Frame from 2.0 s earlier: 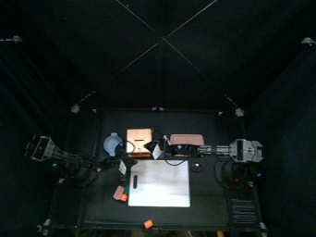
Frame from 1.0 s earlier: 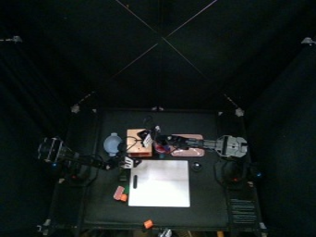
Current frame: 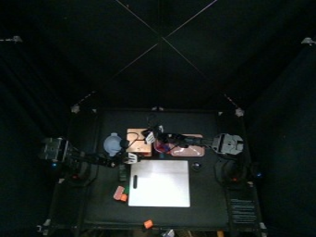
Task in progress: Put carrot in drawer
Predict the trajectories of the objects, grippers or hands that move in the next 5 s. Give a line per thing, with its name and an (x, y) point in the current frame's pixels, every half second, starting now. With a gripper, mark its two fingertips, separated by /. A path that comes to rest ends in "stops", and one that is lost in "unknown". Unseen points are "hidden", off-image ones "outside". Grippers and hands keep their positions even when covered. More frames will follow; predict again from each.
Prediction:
wooden drawer with red front: (140, 148) (140, 148) (140, 148) (140, 149) (139, 153) (139, 157) (139, 160) stops
robot's left gripper: (139, 153)/(145, 154) (139, 153)/(145, 154) (139, 154)/(144, 155) (139, 158)/(144, 159) (139, 164)/(144, 165) (138, 169)/(143, 170) (138, 173)/(143, 174) (138, 174)/(144, 177) (138, 175)/(144, 179) (135, 173)/(138, 179) (129, 168)/(131, 174)
robot's right gripper: (141, 134)/(142, 133) (141, 134)/(142, 134) (142, 136)/(143, 136) (142, 137)/(143, 136) (143, 137)/(143, 136) (143, 137)/(143, 136) (143, 137)/(143, 137) (143, 137)/(143, 137) (142, 138)/(143, 137) (139, 145)/(140, 145) (132, 158)/(133, 158)

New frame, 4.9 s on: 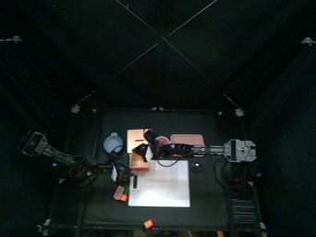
toy carrot with green top: (125, 194) (125, 194) (125, 194) (125, 194) (125, 194) (125, 194) (125, 194) (124, 194) (121, 195) stops
pink toy food piece: (118, 193) (118, 193) (118, 193) (118, 193) (118, 193) (118, 193) (118, 193) (118, 193) (110, 191) (103, 191) (103, 191)
robot's left gripper: (130, 168)/(132, 175) (126, 160)/(128, 166) (125, 155)/(127, 161) (124, 155)/(126, 161) (124, 155)/(126, 161) stops
robot's right gripper: (133, 155)/(133, 155) (133, 172)/(133, 172) (134, 187)/(134, 186) (128, 202)/(131, 192) (125, 204)/(128, 191) (122, 206)/(125, 193) (121, 204)/(124, 192) (121, 204)/(124, 192) (121, 202)/(123, 195) (120, 205)/(123, 194) (114, 206)/(119, 194)

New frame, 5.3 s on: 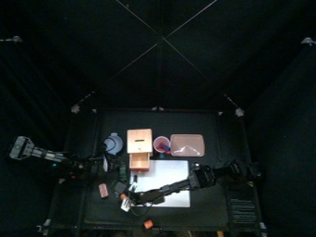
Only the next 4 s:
toy carrot with green top: (120, 193) (119, 193) (120, 193) (126, 180) (133, 170) (138, 164) stops
robot's left gripper: (122, 157)/(124, 163) (122, 157)/(124, 163) (122, 157)/(124, 163) (122, 157)/(124, 163) (122, 155)/(124, 161) (121, 154)/(124, 160) (123, 148)/(126, 155) (128, 129)/(131, 131) (139, 126)/(140, 126)
robot's right gripper: (117, 202)/(123, 191) (119, 203)/(124, 192) (118, 201)/(123, 192) (121, 188)/(126, 179) (133, 168)/(139, 160) (136, 164)/(141, 155) (138, 163)/(144, 154) (134, 177)/(135, 173) (133, 177)/(134, 177)

